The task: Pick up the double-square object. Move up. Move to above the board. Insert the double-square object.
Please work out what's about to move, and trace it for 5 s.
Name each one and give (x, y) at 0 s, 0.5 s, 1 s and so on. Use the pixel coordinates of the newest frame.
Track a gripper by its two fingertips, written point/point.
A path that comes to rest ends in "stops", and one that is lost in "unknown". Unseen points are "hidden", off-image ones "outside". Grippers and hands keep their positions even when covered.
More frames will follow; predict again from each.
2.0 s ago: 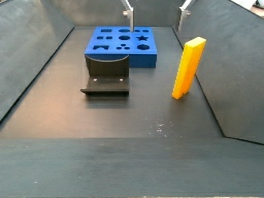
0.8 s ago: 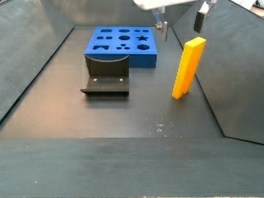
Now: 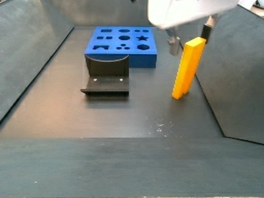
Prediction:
yellow double-square peg: (189, 67) (190, 66) (190, 66) (190, 69) (192, 59) (198, 43) (210, 24) (213, 9) (199, 4) (171, 2) hidden
gripper: (175, 53)/(201, 42) (193, 60)/(203, 54) (194, 60)/(203, 54) (194, 61)/(203, 55) (195, 53)/(205, 47) (202, 36)/(212, 31) (217, 14)/(227, 9) outside outside outside outside

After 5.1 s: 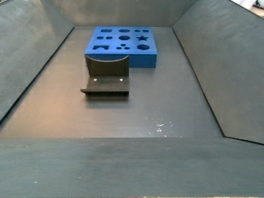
yellow double-square peg: hidden hidden hidden hidden (131, 2) (128, 3) (122, 4) (116, 5) (112, 6) (107, 7) (103, 8)

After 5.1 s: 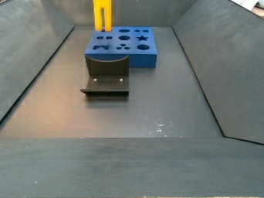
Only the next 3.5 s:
yellow double-square peg: (102, 8) (100, 10) (102, 14) (103, 16) (101, 18) (101, 20) (103, 22) (105, 28)
gripper: outside outside (95, 2)/(107, 3) (95, 4)/(107, 5) (94, 5)/(106, 6) (93, 7)/(105, 8) (96, 11)/(107, 12) (99, 20)/(110, 20)

